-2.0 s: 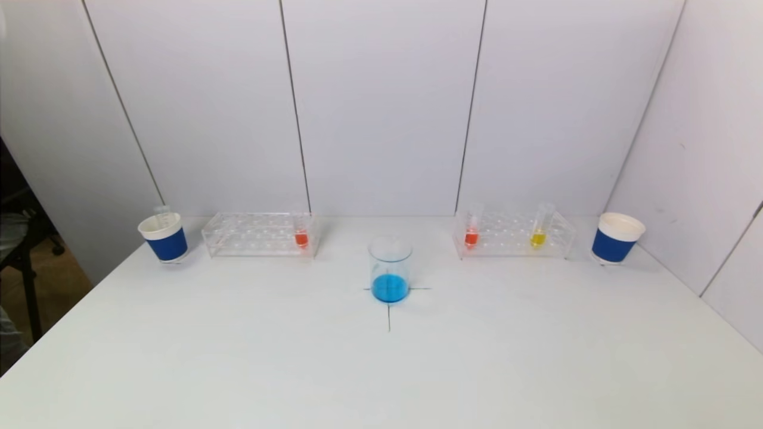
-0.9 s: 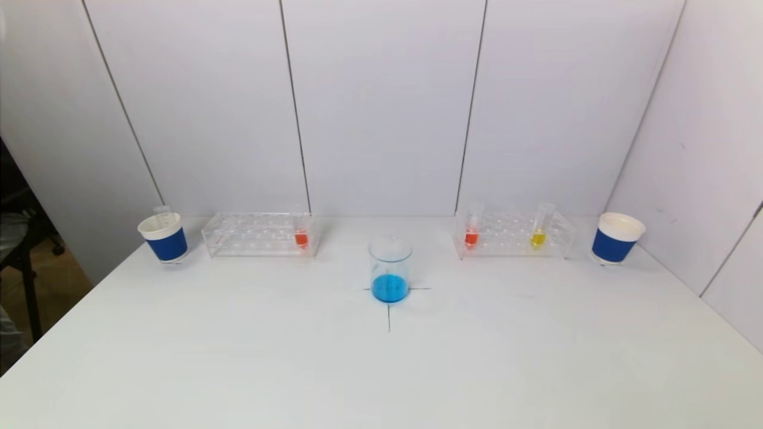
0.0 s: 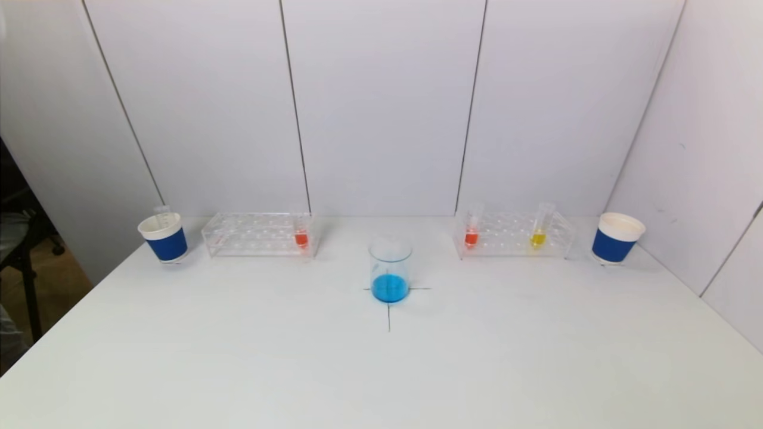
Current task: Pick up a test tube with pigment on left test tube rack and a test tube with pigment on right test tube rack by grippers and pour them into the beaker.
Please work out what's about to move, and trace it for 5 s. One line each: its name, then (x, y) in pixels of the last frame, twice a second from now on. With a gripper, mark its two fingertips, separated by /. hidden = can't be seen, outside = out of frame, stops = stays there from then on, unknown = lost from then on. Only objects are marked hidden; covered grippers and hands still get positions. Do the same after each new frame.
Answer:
robot's right gripper: outside outside outside (637, 114)/(725, 117) (521, 145)/(593, 145) (473, 185)/(533, 185) (468, 207)/(522, 208) (465, 217)/(516, 218) (464, 217)/(513, 219) (463, 213)/(511, 216) (461, 211)/(507, 215)

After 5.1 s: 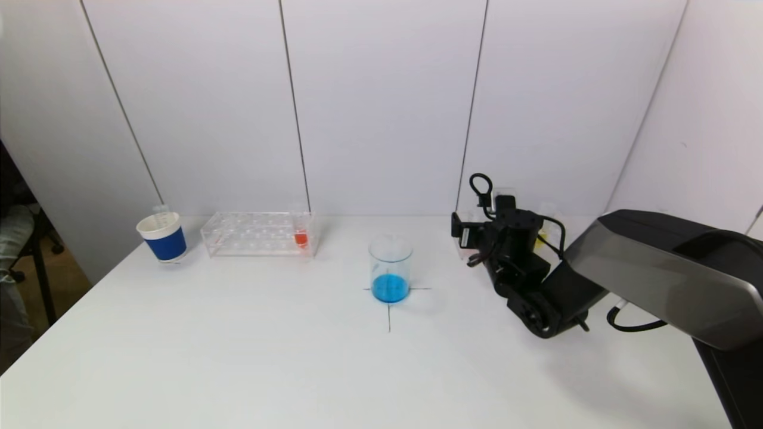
test tube with red pigment: (473, 228) (473, 228) (473, 228) (473, 228) (473, 228) (473, 228) (473, 228) (473, 228) (473, 224) (474, 214) (480, 195)
robot's right gripper: (460, 211)/(506, 214) (457, 208)/(502, 212) (455, 207)/(500, 211) (453, 206)/(498, 210) (453, 206)/(497, 210) (455, 206)/(497, 210) (470, 207)/(483, 208) (471, 207)/(483, 208) (471, 206)/(484, 207) (473, 195)/(485, 196) (479, 174)/(492, 174)

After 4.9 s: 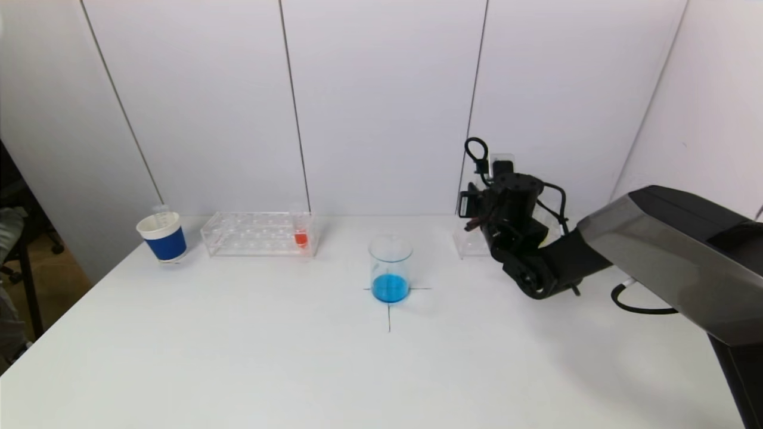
test tube with red pigment: (478, 201) (485, 176) (488, 143) (463, 127) (438, 129) (424, 139) (410, 154) (397, 177) (398, 186) (405, 189) (404, 196)
robot's right gripper: (477, 180)/(490, 181) (483, 152)/(498, 152) (483, 119)/(499, 119) (454, 101)/(469, 100) (420, 109)/(432, 102) (402, 130)/(410, 118) (386, 151)/(390, 136) (371, 179)/(371, 163) (374, 191)/(373, 173) (385, 191)/(384, 175) (384, 199)/(383, 184)

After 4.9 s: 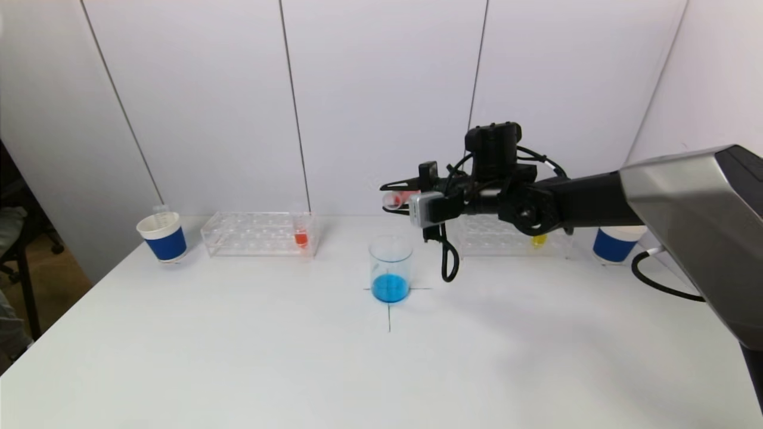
test tube with red pigment: (404, 195) (404, 197) (404, 199) (408, 198) (408, 197) (409, 193) (411, 184) (414, 176) (431, 149) (470, 94) (509, 39)
robot's right gripper: (385, 198)/(383, 184) (382, 199)/(381, 185) (387, 200)/(385, 186) (392, 199)/(390, 187) (393, 198)/(390, 186) (394, 192)/(391, 181) (394, 188)/(391, 177) (393, 188)/(390, 177) (400, 154)/(401, 138) (420, 87)/(431, 71) outside

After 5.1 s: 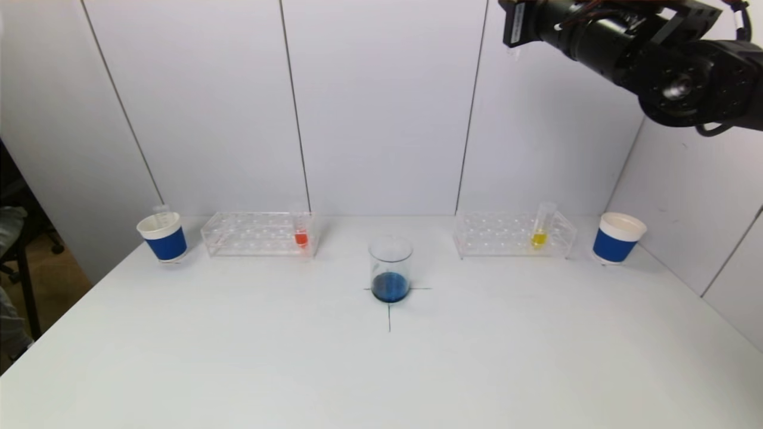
test tube with red pigment: (520, 24) (613, 44) (652, 79) (661, 121) (655, 150) (648, 171) (638, 187) (629, 202) (622, 212) (619, 220) (620, 220)
robot's right gripper: outside outside (657, 49)/(677, 49) (657, 94)/(676, 96) (650, 129)/(668, 131) (642, 147)/(659, 149) (636, 166)/(652, 169) (628, 177)/(644, 180) (619, 187)/(633, 190) (617, 197)/(631, 200) (618, 197)/(632, 199)

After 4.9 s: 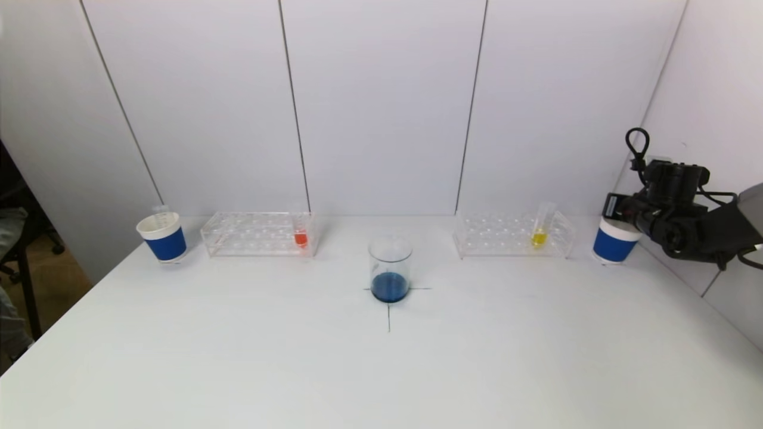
robot's right gripper: (618, 196)/(632, 199) (615, 196)/(637, 200) (603, 191)/(654, 199) (612, 172)/(669, 181) (635, 156)/(707, 165) (722, 171)/outside outside outside outside outside outside

